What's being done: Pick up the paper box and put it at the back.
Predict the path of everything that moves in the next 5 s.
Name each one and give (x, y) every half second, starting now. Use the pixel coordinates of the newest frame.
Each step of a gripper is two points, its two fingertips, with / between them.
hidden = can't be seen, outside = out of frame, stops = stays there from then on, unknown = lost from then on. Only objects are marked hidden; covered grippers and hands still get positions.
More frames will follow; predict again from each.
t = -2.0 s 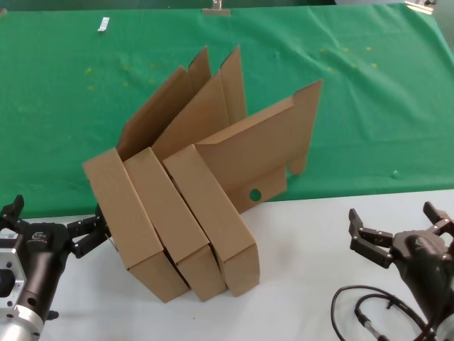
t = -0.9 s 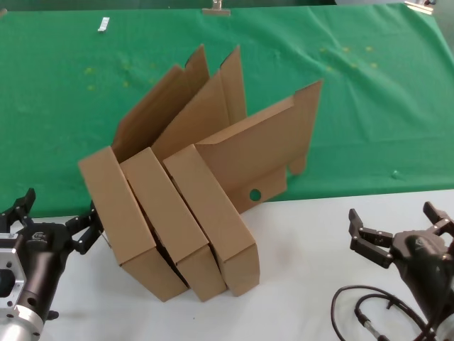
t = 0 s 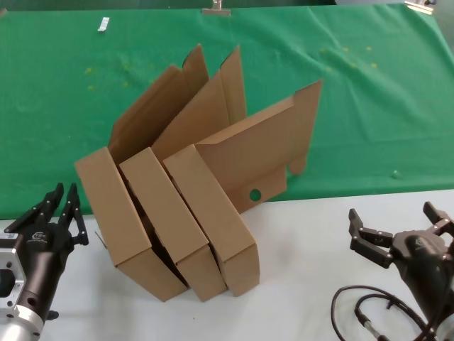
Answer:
brown paper box with open lid: (236, 182) (236, 182) (236, 182) (236, 182) (236, 182) (236, 182) (236, 182) (236, 182) (245, 172) (302, 147) (379, 90)
robot's left gripper: (68, 203)/(84, 203) (74, 202)/(79, 203) (72, 202)/(80, 203) (63, 203)/(89, 204) (49, 206)/(99, 208) (37, 210)/(107, 212) (33, 212)/(110, 214) stops
robot's right gripper: (350, 217)/(424, 207) (350, 217)/(424, 207) (351, 217)/(425, 208) (334, 226)/(400, 198) (298, 291)/(334, 230) (270, 302)/(288, 233) (250, 300)/(261, 236) (243, 288)/(250, 240) (240, 277)/(243, 254) (271, 254)/(272, 246) (358, 159)/(359, 154)

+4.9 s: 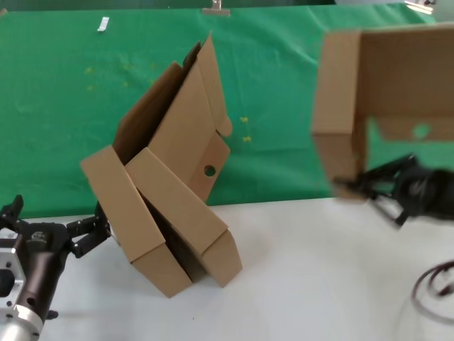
brown paper box with open lid: (383, 100) (361, 50) (355, 62) (358, 84) stops
robot's right gripper: (339, 186)/(341, 181) (370, 104)/(371, 99) (364, 150)/(364, 145) (370, 172)/(370, 167) (378, 178)/(378, 165) (368, 153)/(387, 119) (355, 179)/(390, 163) (361, 236)/(402, 233) (353, 226)/(403, 224) (348, 220)/(406, 218) (346, 217)/(412, 214)

